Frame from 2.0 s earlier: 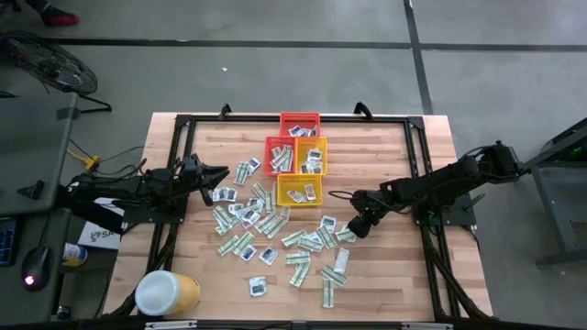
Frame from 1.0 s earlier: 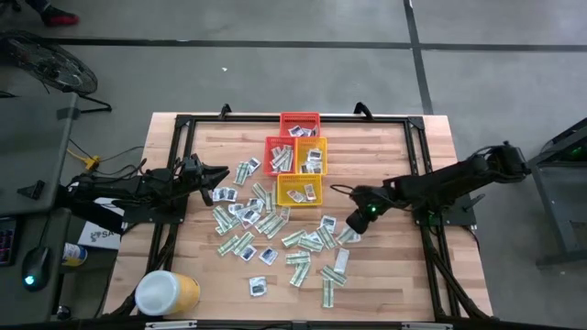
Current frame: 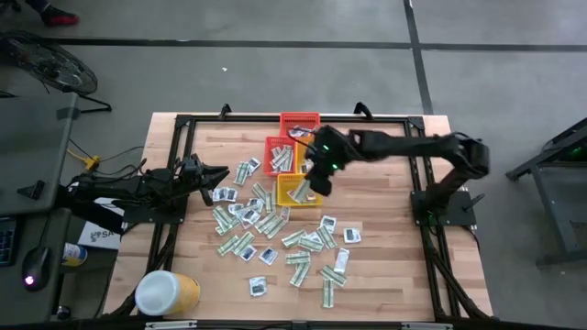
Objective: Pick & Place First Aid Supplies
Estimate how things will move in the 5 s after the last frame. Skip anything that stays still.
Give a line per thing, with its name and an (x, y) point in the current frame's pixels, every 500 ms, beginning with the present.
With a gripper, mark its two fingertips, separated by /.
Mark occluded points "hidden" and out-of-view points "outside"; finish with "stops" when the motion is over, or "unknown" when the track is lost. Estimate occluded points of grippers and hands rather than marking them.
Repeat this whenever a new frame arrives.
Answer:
green bandage strip: (302, 190) (284, 162) stops
robot's right gripper: (305, 178)/(305, 178) (285, 151)/(285, 151) (282, 148)/(282, 148) (283, 150)/(283, 149) (285, 150)/(287, 143) (320, 171)/(322, 163) (356, 208)/(355, 199) (362, 232)/(363, 225) (358, 232)/(360, 227) stops

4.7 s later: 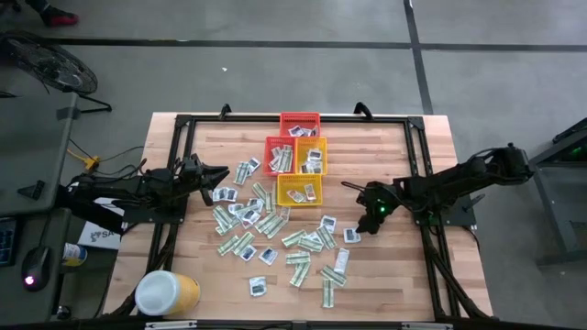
blue and white wipe packet: (352, 236) (351, 237) (350, 237) (349, 238) (344, 236) (335, 224) (326, 190) (317, 162) (314, 160) (313, 163) (312, 165)
robot's right gripper: (357, 233)/(360, 228) (358, 235)/(360, 231) (355, 236)/(358, 232) (356, 231)/(356, 231) (349, 229)/(349, 229) (342, 224)/(342, 224) (330, 185)/(330, 185) (324, 158)/(324, 158) (320, 158)/(320, 158) (316, 163)/(320, 163) (321, 178)/(325, 174)

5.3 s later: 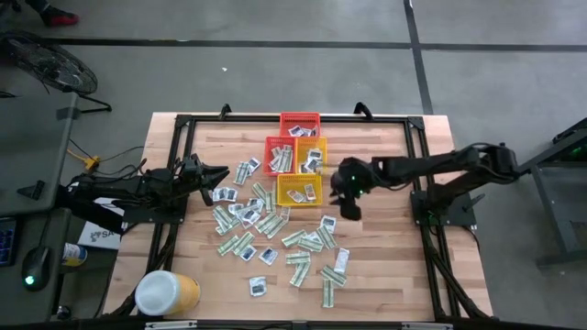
blue and white wipe packet: (327, 224) (327, 224) (327, 224) (327, 224) (328, 225) (337, 223) (334, 201) (317, 169) (313, 159) stops
robot's left gripper: (228, 168)/(229, 171) (228, 168)/(229, 171) (228, 168)/(229, 171) (228, 168)/(229, 171) (228, 168)/(229, 171) (228, 168)/(229, 171) (228, 168)/(229, 171) (228, 168)/(229, 171) (228, 168)/(229, 171) (223, 159)/(225, 162) (221, 157)/(223, 159)
robot's right gripper: (329, 203)/(329, 197) (327, 217)/(325, 211) (324, 220)/(322, 215) (325, 221)/(322, 216) (328, 219)/(328, 219) (337, 216)/(337, 216) (334, 194)/(334, 194) (322, 164)/(322, 164) (318, 156)/(318, 156) stops

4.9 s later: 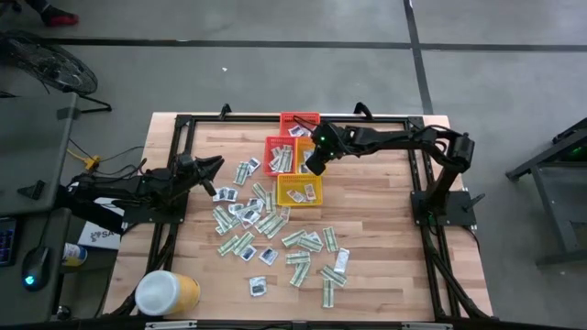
green bandage strip: (330, 239) (330, 239) (330, 239) (330, 239) (330, 239) (330, 239) (329, 236) (325, 230) (308, 203) (291, 173) (283, 160)
robot's right gripper: (315, 153)/(316, 152) (310, 167)/(313, 160) (324, 196)/(324, 187) (330, 225)/(329, 216) (331, 231)/(329, 221) (328, 235)/(327, 227) (328, 232)/(328, 229) (326, 226)/(326, 226) (308, 198)/(308, 198) (292, 161)/(292, 161) (283, 150)/(283, 150)

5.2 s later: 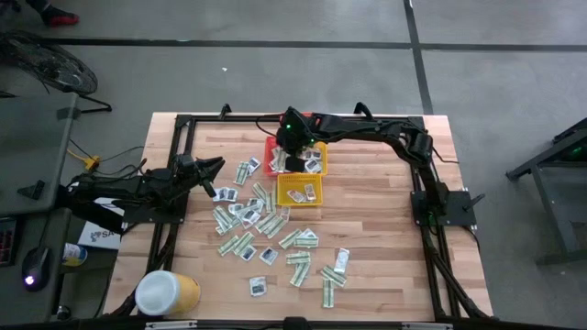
white bandage packet: (341, 260) (341, 260) (341, 260) (341, 260) (341, 260) (341, 260) (341, 260) (339, 257) (334, 250) (320, 219) (308, 193)
robot's right gripper: (284, 150)/(284, 150) (284, 153)/(284, 152) (288, 159)/(289, 152) (316, 177)/(317, 169) (341, 212)/(341, 204) (345, 239)/(346, 231) (344, 255)/(345, 247) (343, 251)/(344, 246) (342, 244)/(342, 244) (321, 207)/(321, 207) (298, 155)/(298, 155)

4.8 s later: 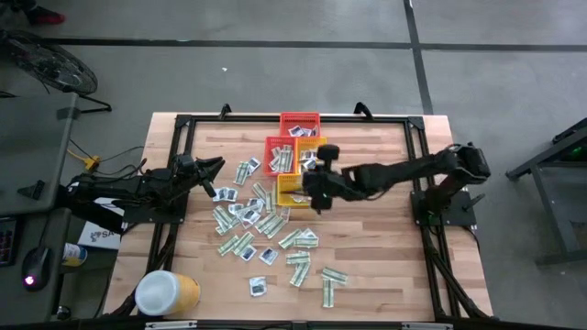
white bandage packet: (308, 193) hidden hidden hidden hidden (283, 151) stops
robot's right gripper: (308, 170)/(308, 170) (287, 141)/(287, 141) (286, 147)/(286, 145) (283, 150)/(283, 143) (279, 154)/(281, 144) (291, 196)/(292, 188) (326, 225)/(326, 216) (342, 266)/(340, 258) (334, 285)/(333, 278) stops

